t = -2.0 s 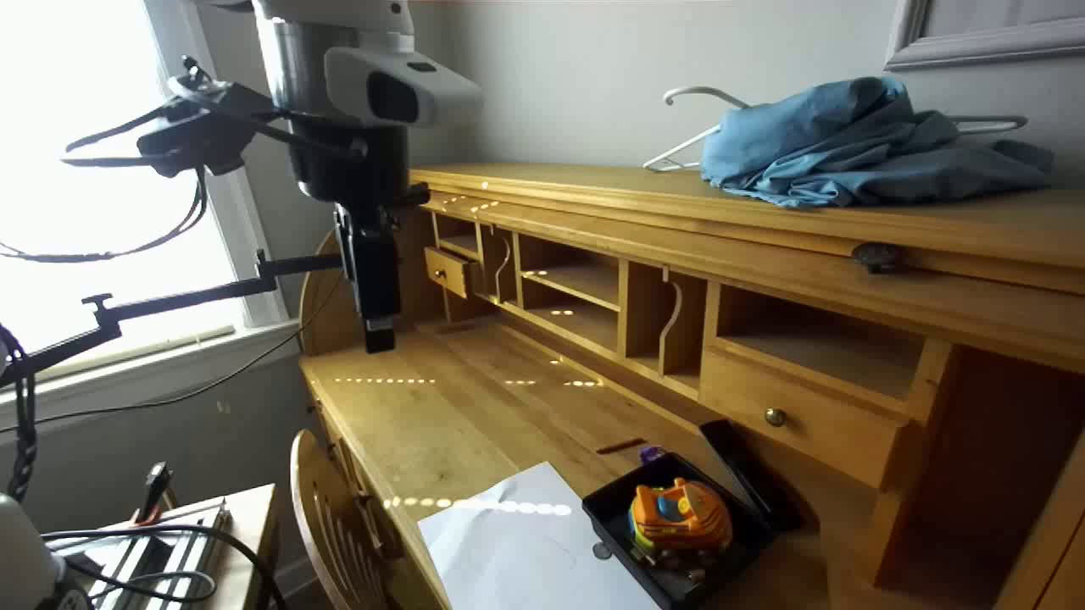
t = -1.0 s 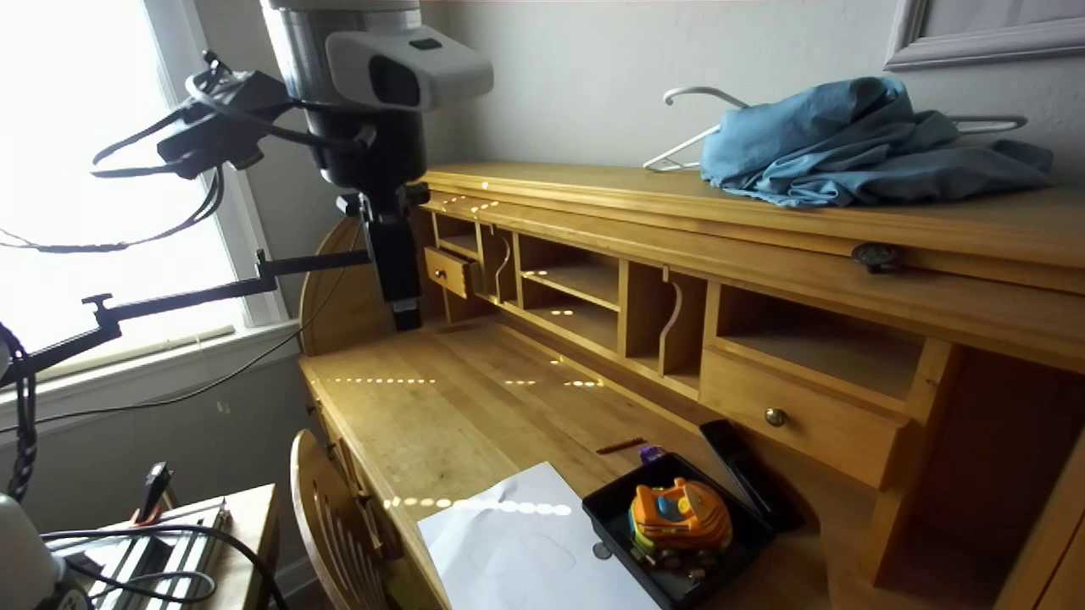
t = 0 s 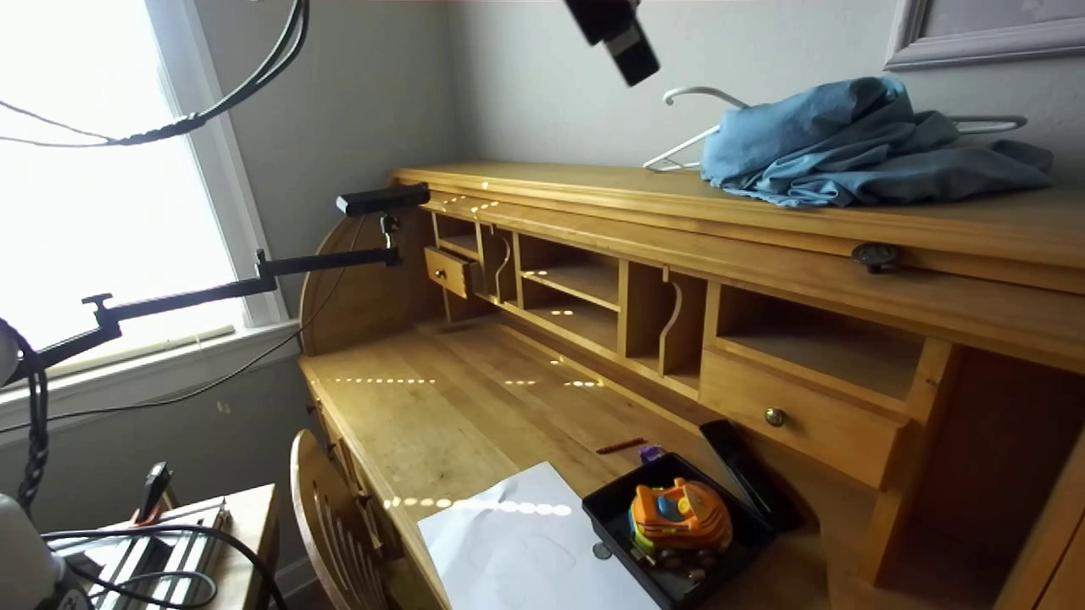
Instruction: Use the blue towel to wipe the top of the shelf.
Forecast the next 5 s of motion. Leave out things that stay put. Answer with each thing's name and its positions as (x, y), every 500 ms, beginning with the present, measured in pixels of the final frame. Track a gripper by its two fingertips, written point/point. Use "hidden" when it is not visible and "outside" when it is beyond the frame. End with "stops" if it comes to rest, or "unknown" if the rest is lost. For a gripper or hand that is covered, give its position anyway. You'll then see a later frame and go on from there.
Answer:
blue towel: (860, 151) (860, 151) (860, 151) (860, 151) (860, 151) (861, 151) (861, 151) (838, 160) (741, 158) (770, 171) (820, 186)
white clothes hanger: (810, 132) (810, 132) (810, 132) (810, 133) (810, 133) (810, 134) (810, 134) (791, 140) (703, 141) (732, 145) (780, 149)
gripper: (647, 76)/(632, 13) outside (891, 59)/outside (878, 95)/(868, 17) (841, 152)/(832, 85) (853, 143)/(843, 93) (861, 144)/(858, 127) (792, 175)/(791, 173) (685, 178)/(684, 177) (648, 179)/(647, 178) (799, 194)/(797, 192)

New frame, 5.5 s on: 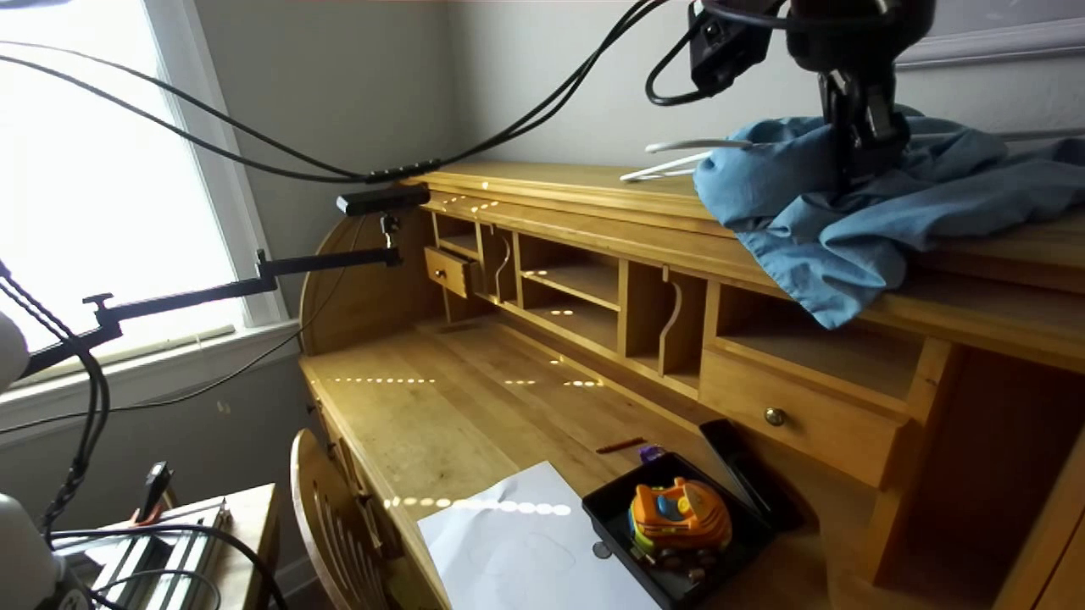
blue towel: (873, 202) (776, 187) (680, 173) (743, 190) (776, 195) (697, 179) (679, 174) (762, 179) (831, 182) (837, 177) (843, 173)
white clothes hanger: (831, 154) (734, 152) (637, 149) (695, 156) (726, 159) (648, 156) (630, 156) (703, 154) (761, 152) stops
gripper: (852, 203)/(851, 200) (708, 184)/(707, 182) (663, 181)/(661, 180) (750, 188)/(749, 187) (784, 190)/(783, 188) (700, 183)/(699, 182) (680, 180)/(680, 179) (787, 183)/(786, 181) (865, 174)/(865, 171) (870, 172)/(876, 155) (896, 93)/(911, 40)

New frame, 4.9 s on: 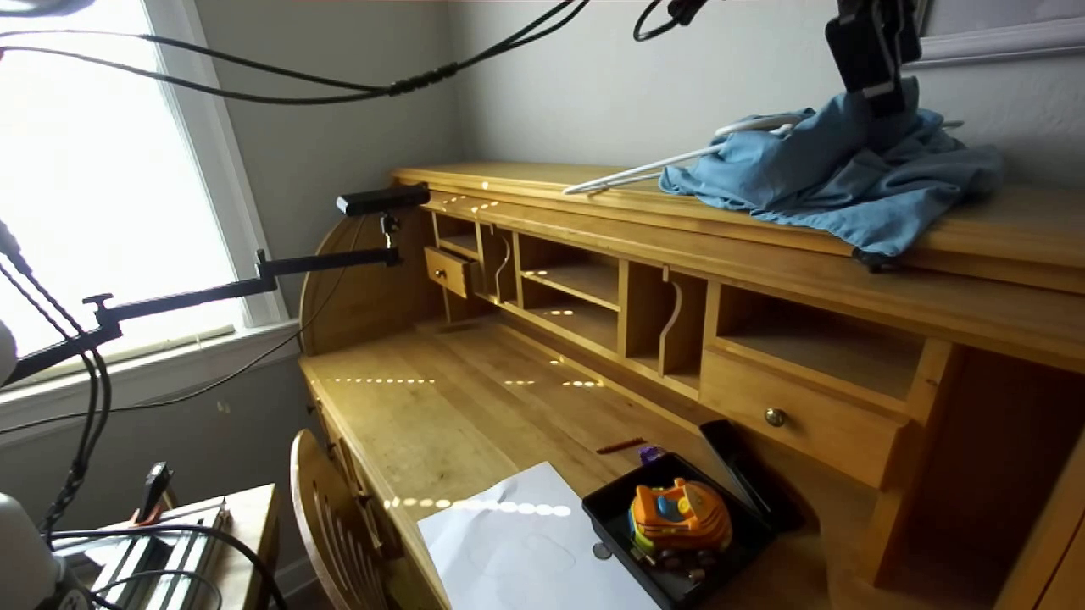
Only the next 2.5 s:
gripper: (891, 110)/(905, 62) (842, 46)/(839, 3) (719, 18)/(699, 9) (657, 37)/(633, 34) (573, 145)/(564, 125) (518, 223)/(519, 192)

